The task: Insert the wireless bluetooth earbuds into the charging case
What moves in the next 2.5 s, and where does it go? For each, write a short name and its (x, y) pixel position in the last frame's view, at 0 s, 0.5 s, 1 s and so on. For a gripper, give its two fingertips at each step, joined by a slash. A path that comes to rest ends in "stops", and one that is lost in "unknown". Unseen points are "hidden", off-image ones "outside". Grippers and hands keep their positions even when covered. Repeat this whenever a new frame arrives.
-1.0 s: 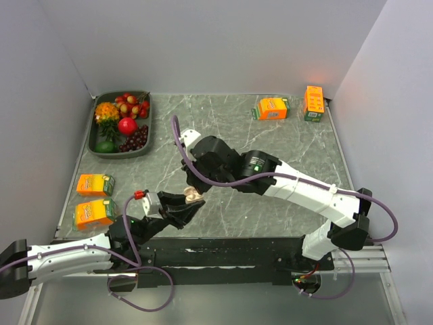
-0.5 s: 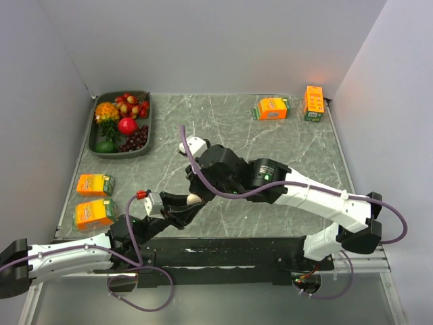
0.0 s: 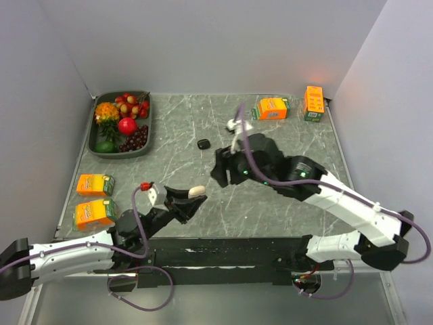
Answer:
cream earbud charging case: (197, 192) (208, 178) (218, 165) hidden (218, 166) (218, 166)
robot's left gripper: (202, 190)/(206, 195) (216, 168)/(219, 168) (221, 171)/(224, 169) (217, 175)/(226, 170) (197, 185)/(215, 181) (169, 174)/(190, 167)
robot's right gripper: (210, 174)/(225, 167) (222, 174)/(237, 168) (230, 170)/(245, 164) (232, 169)/(247, 164) (236, 171)/(253, 165) (249, 170)/(273, 166)

